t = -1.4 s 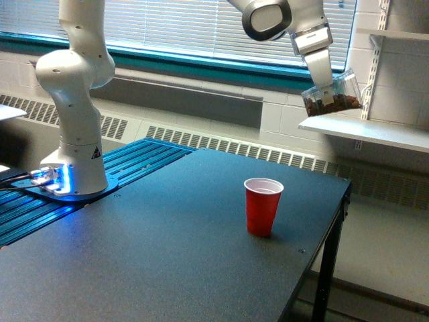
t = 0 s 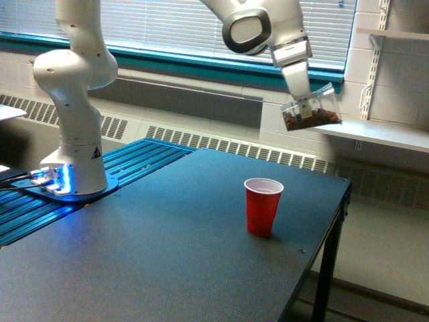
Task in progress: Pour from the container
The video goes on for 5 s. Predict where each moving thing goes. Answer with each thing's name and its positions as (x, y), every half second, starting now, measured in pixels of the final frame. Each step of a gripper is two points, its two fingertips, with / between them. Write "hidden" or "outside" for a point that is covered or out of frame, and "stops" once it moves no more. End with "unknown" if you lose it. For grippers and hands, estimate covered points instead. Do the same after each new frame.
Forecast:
clear plastic container: (312, 110) (288, 118) (264, 126) (244, 137) (234, 145) (229, 153) (231, 157) (236, 155) (238, 154) (238, 152) (239, 150)
brown pellets: (311, 119) (287, 128) (264, 136) (244, 147) (234, 155) (230, 162) (232, 166) (234, 164) (235, 162) stops
gripper: (308, 115)/(308, 115) (286, 121)/(286, 121) (261, 130)/(261, 130) (242, 142)/(242, 141) (232, 149)/(233, 149) (227, 157)/(227, 156) (226, 161)/(227, 161) (234, 156)/(235, 156) (233, 156)/(233, 156) (235, 154)/(235, 153) (234, 152)/(234, 152)

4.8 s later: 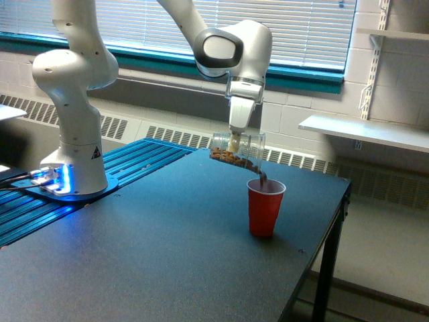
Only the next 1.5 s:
brown pellets: (234, 160) (236, 160) (250, 170) hidden

